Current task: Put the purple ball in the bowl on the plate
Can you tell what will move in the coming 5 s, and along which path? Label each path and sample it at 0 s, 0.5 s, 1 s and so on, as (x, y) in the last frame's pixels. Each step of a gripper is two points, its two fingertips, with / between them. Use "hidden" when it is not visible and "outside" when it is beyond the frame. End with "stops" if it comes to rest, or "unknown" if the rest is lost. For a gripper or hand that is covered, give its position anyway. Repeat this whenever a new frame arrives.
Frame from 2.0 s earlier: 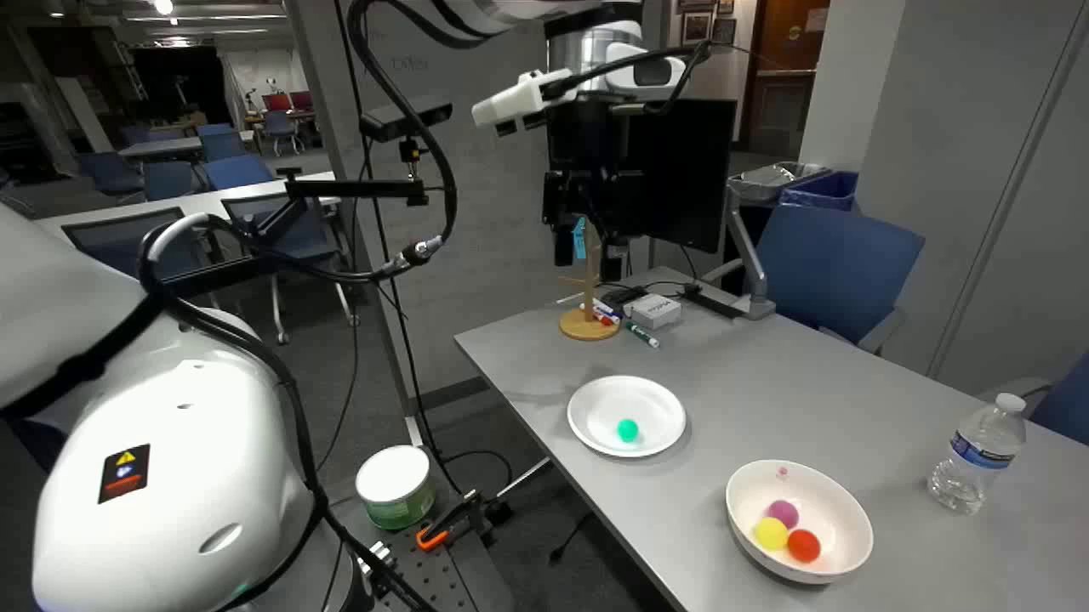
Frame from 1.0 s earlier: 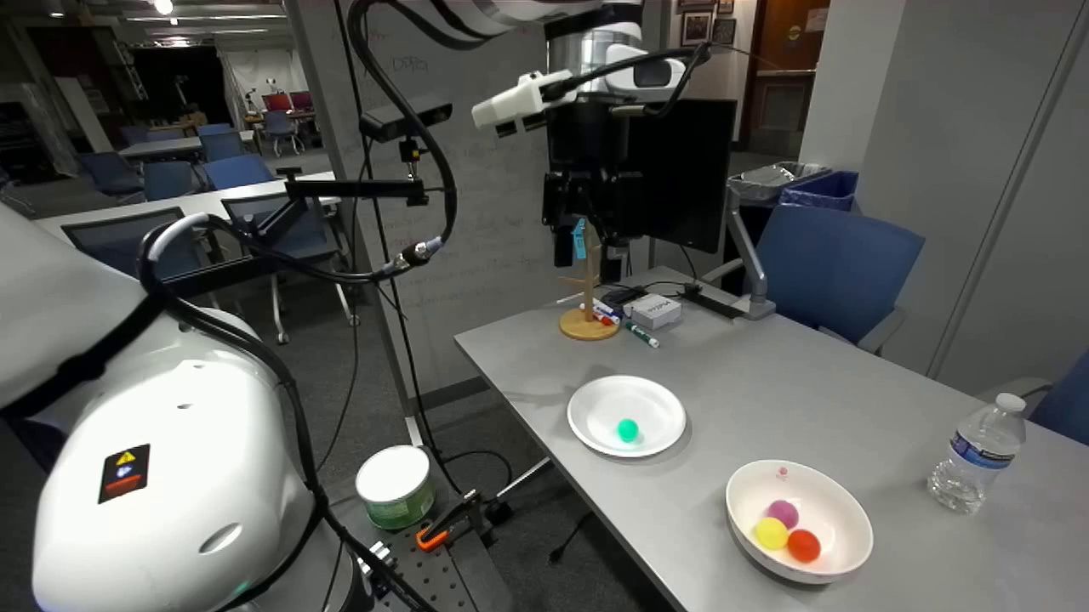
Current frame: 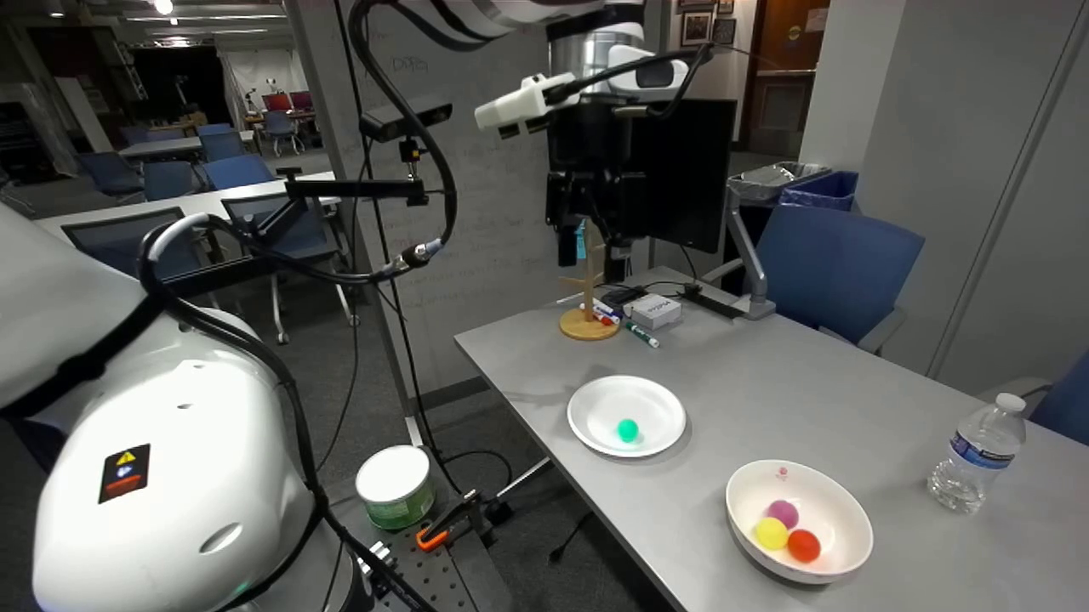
gripper: (616, 281)/(572, 266) (619, 282)/(576, 267) (628, 288)/(584, 272) (693, 324)/(647, 298) (728, 372)/(688, 338) (732, 375)/(691, 341) (779, 425)/(726, 384) (788, 451)/(734, 407) (800, 464)/(742, 422) (829, 469)/(763, 435) (829, 466)/(763, 433)

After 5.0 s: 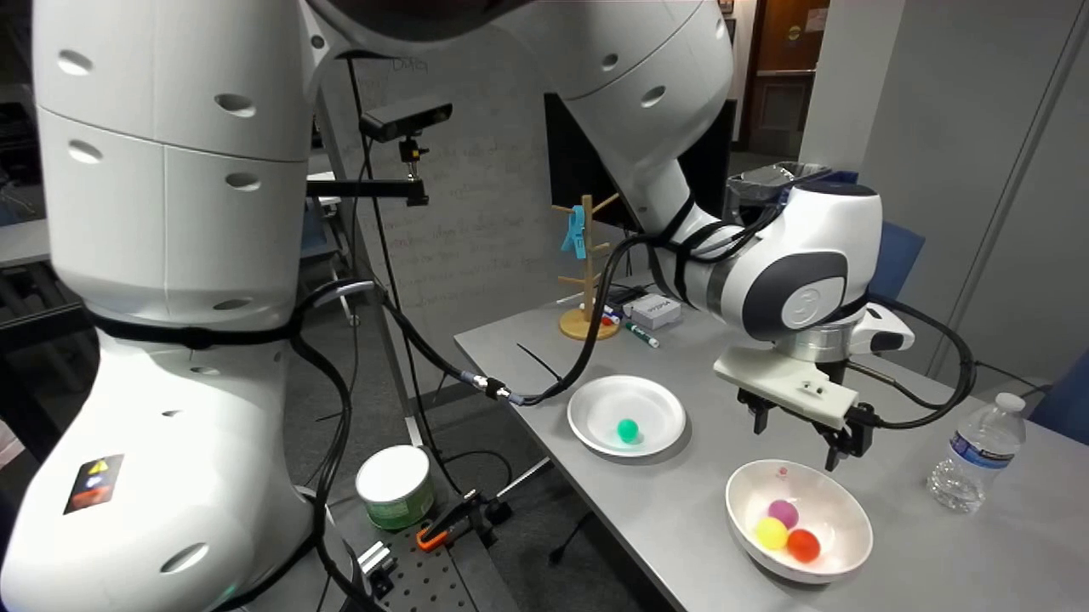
purple ball: (781, 515) (781, 515) (781, 515) (781, 515) (781, 515) (781, 515) (780, 515) (789, 512) (804, 458) (775, 387) (713, 359)
gripper: (829, 466)/(763, 433) (812, 485)/(747, 454) (813, 507)/(747, 477) (819, 515)/(753, 487) (818, 518)/(753, 490) (815, 527)/(754, 499) (795, 522)/(766, 509) (803, 521)/(774, 508) (825, 472)/(792, 462) (794, 391)/(764, 387) (728, 360)/(702, 358)

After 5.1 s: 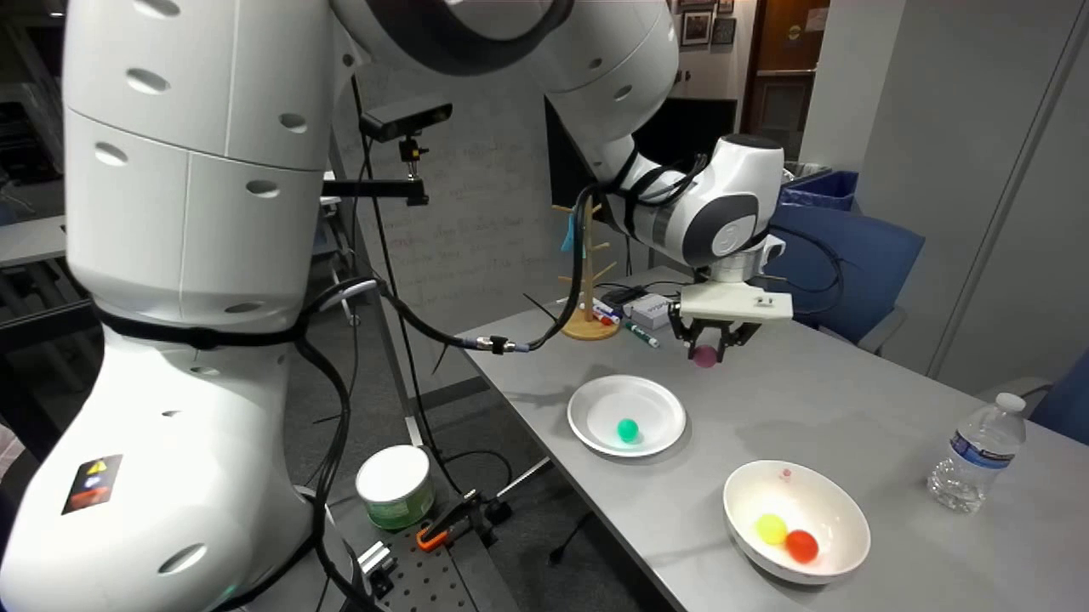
purple ball: (704, 355) (660, 368) (649, 394) (656, 413) (655, 421) (651, 418) stops
gripper: (719, 360)/(694, 357) (666, 369)/(645, 366) (658, 400)/(637, 395) (668, 418)/(648, 414) (670, 418)/(643, 414) (685, 403)/(640, 398) (696, 381)/(649, 377) (716, 383)/(664, 377) (725, 394)/(667, 383) (727, 371)/(667, 361) (724, 366)/(663, 354)

